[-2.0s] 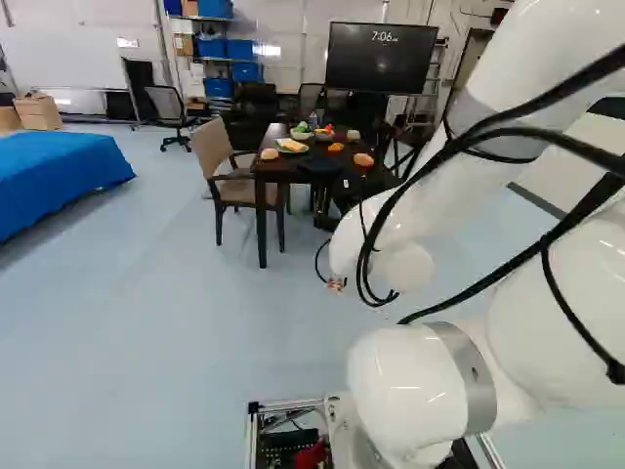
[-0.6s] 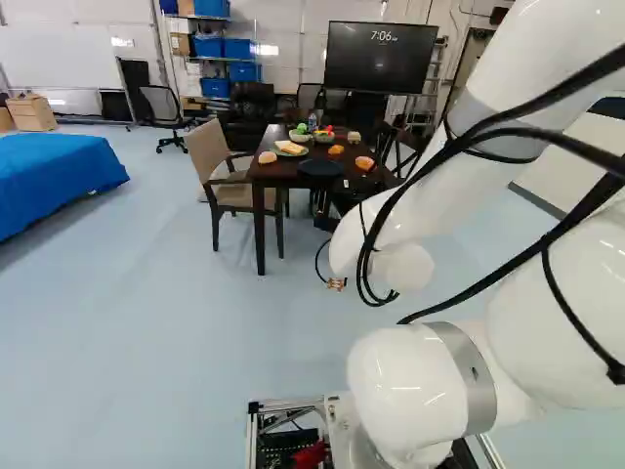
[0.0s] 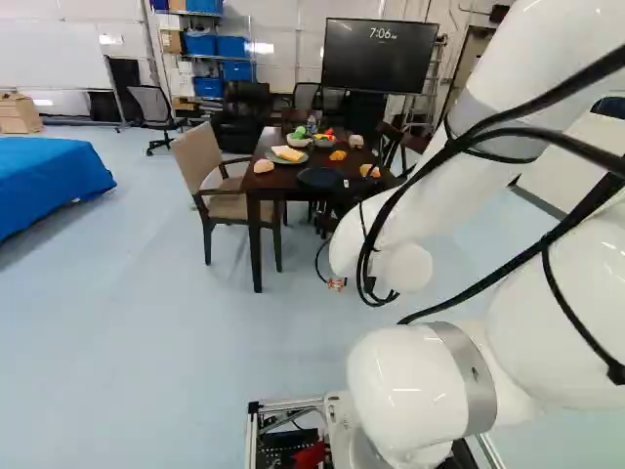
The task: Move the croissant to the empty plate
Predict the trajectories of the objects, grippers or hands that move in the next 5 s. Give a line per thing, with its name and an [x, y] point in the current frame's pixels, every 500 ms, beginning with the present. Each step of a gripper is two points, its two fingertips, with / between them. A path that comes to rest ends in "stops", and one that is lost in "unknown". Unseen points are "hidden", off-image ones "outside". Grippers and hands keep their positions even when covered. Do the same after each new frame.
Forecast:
croissant: [338, 155] [342, 160] [328, 166] [315, 174] [316, 181] [316, 188] [316, 195] stops
robot's right gripper: [323, 215]/[365, 215] [323, 215]/[365, 215] [323, 215]/[365, 215] [323, 215]/[365, 215] [323, 215]/[365, 215] [323, 215]/[365, 215] [323, 215]/[365, 215] [322, 211]/[363, 210] [320, 195]/[360, 195] [319, 185]/[358, 185] [321, 179]/[358, 181]

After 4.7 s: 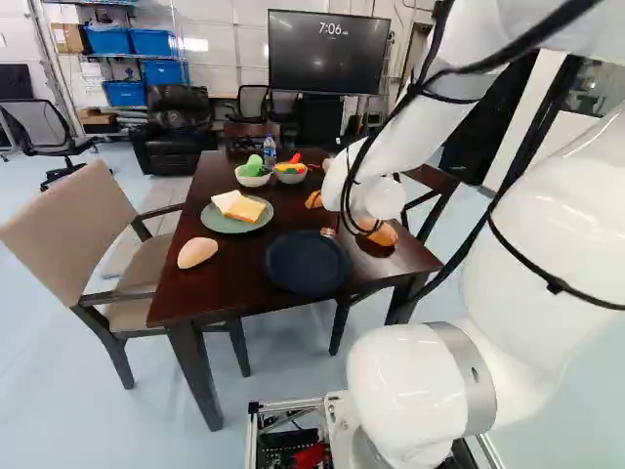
robot's right gripper: [320, 182]/[358, 183] [322, 178]/[358, 181] [320, 178]/[356, 181] [315, 178]/[350, 182] [311, 177]/[345, 183] [307, 176]/[340, 185] [306, 180]/[339, 190] [305, 183]/[338, 193] [306, 181]/[337, 193] [308, 183]/[338, 198] [307, 185]/[336, 200]

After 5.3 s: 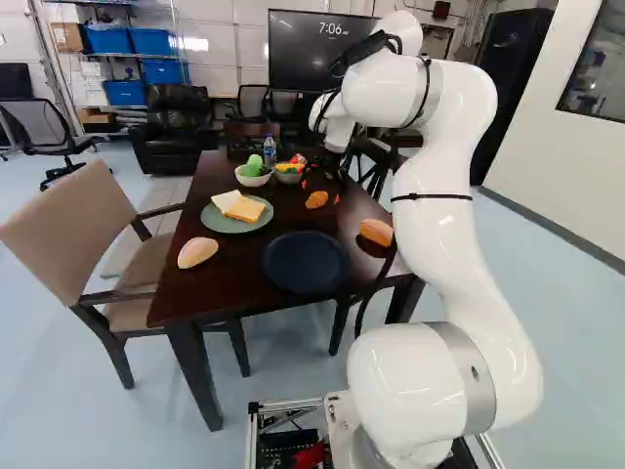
croissant: [316, 199] [316, 199] [316, 199] [316, 199] [316, 199] [316, 193] [316, 189] [311, 190] [308, 194] [305, 202] [304, 214]
robot's right gripper: [307, 190]/[336, 204] [308, 191]/[335, 204] [310, 194]/[331, 204] [312, 195]/[329, 204] [312, 196]/[328, 204] [313, 191]/[329, 199] [310, 184]/[327, 192] [305, 184]/[322, 192] [301, 191]/[320, 199] [299, 200]/[320, 207] [297, 211]/[320, 217]

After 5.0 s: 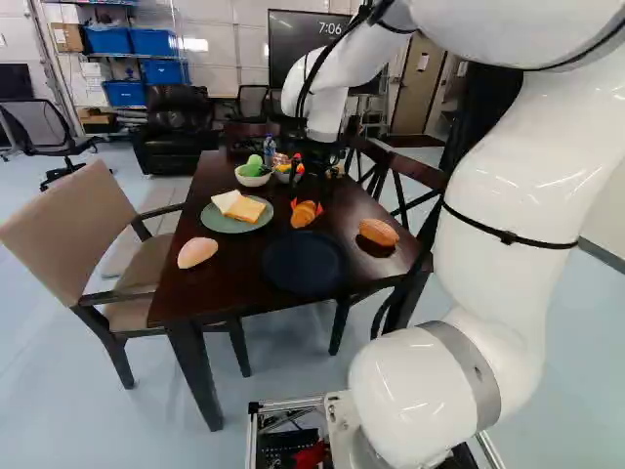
croissant: [304, 214] [303, 226] [303, 236] [303, 245] [303, 253] [306, 256] [306, 256] [306, 256] [306, 256] [306, 254] [309, 238]
robot's right gripper: [297, 211]/[320, 217] [294, 223]/[319, 228] [294, 233]/[320, 237] [294, 245]/[320, 248] [294, 249]/[320, 252] [284, 243]/[331, 248] [284, 235]/[332, 242] [291, 221]/[339, 230] [293, 214]/[341, 225] stops

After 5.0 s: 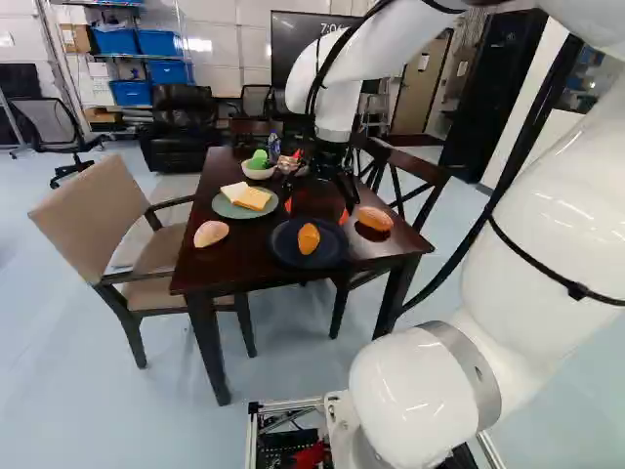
croissant: [309, 238] [329, 222] [336, 210] [333, 199] [331, 193] [331, 193] [331, 193] [331, 193] [331, 193] hidden hidden
robot's right gripper: [293, 214]/[341, 225] [293, 214]/[341, 225] [293, 214]/[341, 225] [293, 214]/[341, 225] [293, 214]/[341, 225] [293, 215]/[341, 225] [295, 216]/[341, 226] [296, 217]/[341, 227] [300, 218]/[342, 227] [304, 218]/[345, 226] [310, 217]/[350, 223]

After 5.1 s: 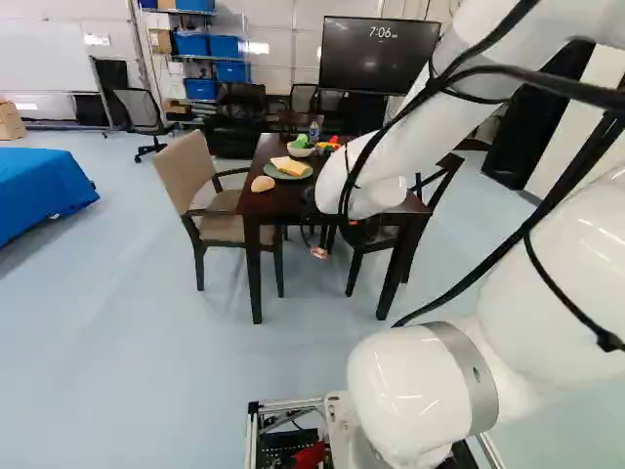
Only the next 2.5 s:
robot's right gripper: [311, 217]/[351, 222] [316, 216]/[356, 219] [319, 216]/[360, 217] stops

